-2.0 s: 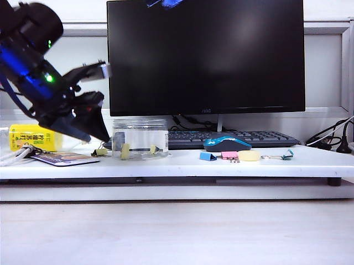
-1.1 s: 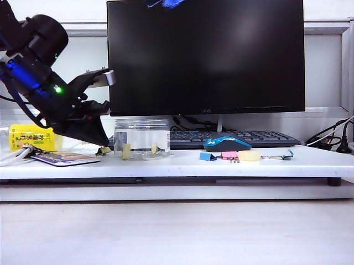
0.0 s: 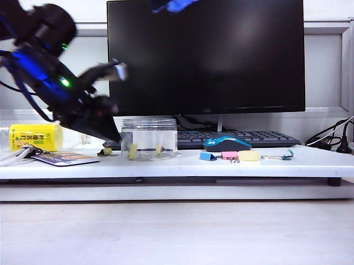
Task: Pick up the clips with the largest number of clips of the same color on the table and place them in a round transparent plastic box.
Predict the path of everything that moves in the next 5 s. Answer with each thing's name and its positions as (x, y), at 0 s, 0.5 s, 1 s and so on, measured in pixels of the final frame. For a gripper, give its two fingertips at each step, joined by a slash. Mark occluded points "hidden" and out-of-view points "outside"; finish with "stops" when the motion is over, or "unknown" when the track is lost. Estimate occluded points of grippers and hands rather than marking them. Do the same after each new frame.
yellow binder clip: (106, 152) (111, 152) (110, 150) (112, 149) (113, 133) (117, 109) (143, 94) (151, 116) (148, 150) stops
robot's left gripper: (108, 138)/(119, 139) (102, 134)/(121, 142) (103, 142)/(120, 147) (113, 140)/(115, 141) (112, 134)/(114, 134) (115, 101)/(116, 102) (145, 73)/(146, 73) (154, 95)/(156, 94) (149, 71)/(160, 65) outside outside
robot's right gripper: (156, 5)/(172, 9) (161, 9)/(176, 12) (161, 9)/(176, 13) (162, 10)/(177, 13) (162, 10)/(178, 13) (178, 20)/(193, 21) (211, 40)/(224, 39) (211, 42)/(224, 42) (206, 40)/(219, 42) outside outside

